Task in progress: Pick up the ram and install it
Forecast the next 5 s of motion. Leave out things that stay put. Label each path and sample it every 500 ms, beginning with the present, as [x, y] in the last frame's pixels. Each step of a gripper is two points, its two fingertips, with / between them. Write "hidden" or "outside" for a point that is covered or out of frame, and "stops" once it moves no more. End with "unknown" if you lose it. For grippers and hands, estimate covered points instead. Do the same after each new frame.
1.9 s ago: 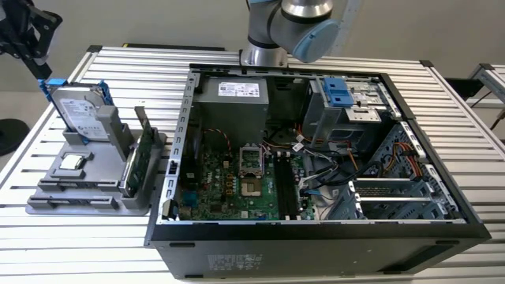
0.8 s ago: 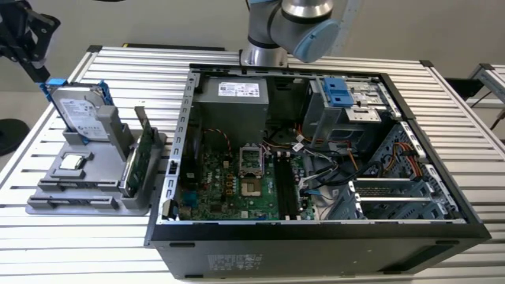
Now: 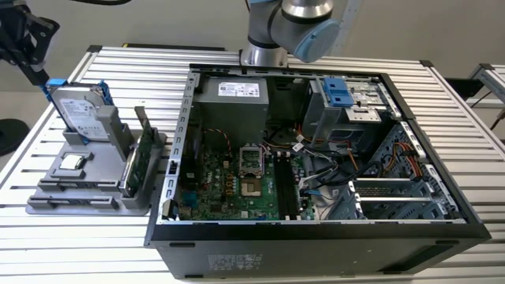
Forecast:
gripper: [41, 83]/[41, 83] [41, 85]/[41, 85] [42, 87]/[42, 87] [42, 90]/[42, 90] [40, 92]/[40, 92] [39, 94]/[39, 94] [37, 97]/[37, 97] [36, 99]/[36, 99] [34, 101]/[34, 101] [33, 104]/[33, 104] [31, 106]/[31, 106]

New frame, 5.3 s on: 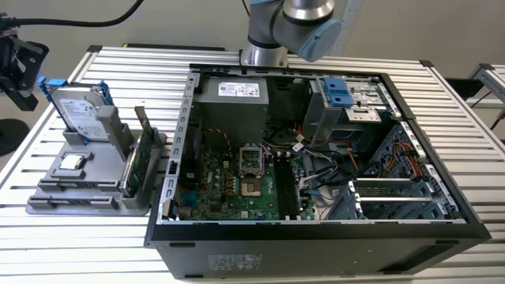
gripper: [30, 108]/[30, 108] [28, 111]/[28, 111] [26, 114]/[26, 114] [25, 116]/[25, 116] [23, 118]/[23, 118] stops

